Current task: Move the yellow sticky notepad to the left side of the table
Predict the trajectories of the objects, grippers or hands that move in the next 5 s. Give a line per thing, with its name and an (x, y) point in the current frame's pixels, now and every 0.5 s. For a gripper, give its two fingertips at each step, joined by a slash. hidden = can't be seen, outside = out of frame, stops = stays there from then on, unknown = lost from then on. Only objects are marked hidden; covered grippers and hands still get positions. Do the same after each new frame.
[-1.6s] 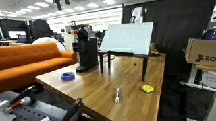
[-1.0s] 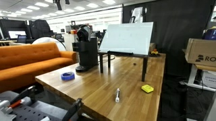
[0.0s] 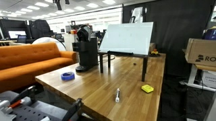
black two-finger gripper: (60, 10)/(68, 4) (75, 16)/(85, 12) (89, 23)/(101, 20) (102, 29)/(115, 28) (109, 35)/(123, 34) (116, 41)/(130, 40) (123, 47)/(138, 47) (129, 53)/(145, 54) (136, 59)/(152, 61) (139, 66)/(155, 69) (142, 75)/(158, 78)

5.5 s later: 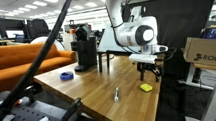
yellow sticky notepad: (146, 88) (146, 88) (146, 88) (146, 88) (146, 88) (146, 88) (145, 87) (145, 87) (138, 79) (122, 68) (108, 67)
black two-finger gripper: (142, 78)/(157, 82) (141, 80)/(154, 85) (139, 81)/(152, 88) (141, 83)/(154, 90) (141, 84)/(154, 91) (141, 85)/(153, 91) (141, 85)/(150, 89) (141, 85)/(148, 88) (135, 77)/(142, 80) (119, 67)/(126, 69) (104, 66)/(112, 67)

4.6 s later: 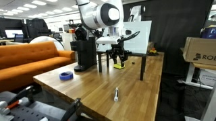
yellow sticky notepad: (119, 66) (105, 67) (91, 68) (83, 73) (79, 77) (76, 80) (75, 83) stops
black two-finger gripper: (115, 65)/(123, 67) (101, 67)/(109, 67) (86, 68)/(95, 68) (78, 73)/(87, 72) (75, 77)/(84, 76) (71, 80)/(80, 80) (71, 83)/(80, 82) (71, 84)/(82, 82) (74, 75)/(88, 72) (83, 61)/(97, 59) (88, 52)/(101, 51)

